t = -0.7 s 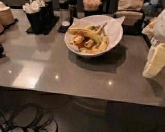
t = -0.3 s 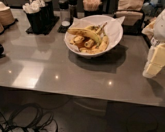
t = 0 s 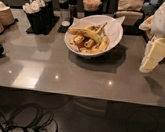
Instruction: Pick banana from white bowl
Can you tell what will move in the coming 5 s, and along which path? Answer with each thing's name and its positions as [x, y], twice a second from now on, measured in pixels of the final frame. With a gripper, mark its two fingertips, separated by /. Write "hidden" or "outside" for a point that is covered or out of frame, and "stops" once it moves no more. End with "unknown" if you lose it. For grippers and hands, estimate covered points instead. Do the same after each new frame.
robot gripper: [144, 70]/[140, 27] [128, 56]/[123, 17] [124, 51]/[120, 14] [121, 49]/[118, 14] [109, 41]/[106, 10] [103, 35]/[99, 6] [101, 34]/[99, 5] [96, 37]/[96, 11] [94, 39]/[94, 16] [93, 41]/[94, 20] [92, 41]/[93, 21]

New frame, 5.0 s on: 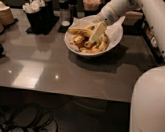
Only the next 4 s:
spotted yellow banana with green stem: [86, 34] [86, 34] [86, 34] [86, 34] [85, 33] [87, 33] [93, 32] [100, 33] [109, 42]
robot gripper: [92, 41]/[93, 21] [88, 43]/[90, 24] [86, 42]/[88, 26] [85, 39]/[87, 27] [86, 37]/[87, 28] [88, 37]/[89, 28] [94, 36]/[95, 27] [101, 38]/[101, 28] [109, 46]/[109, 36]

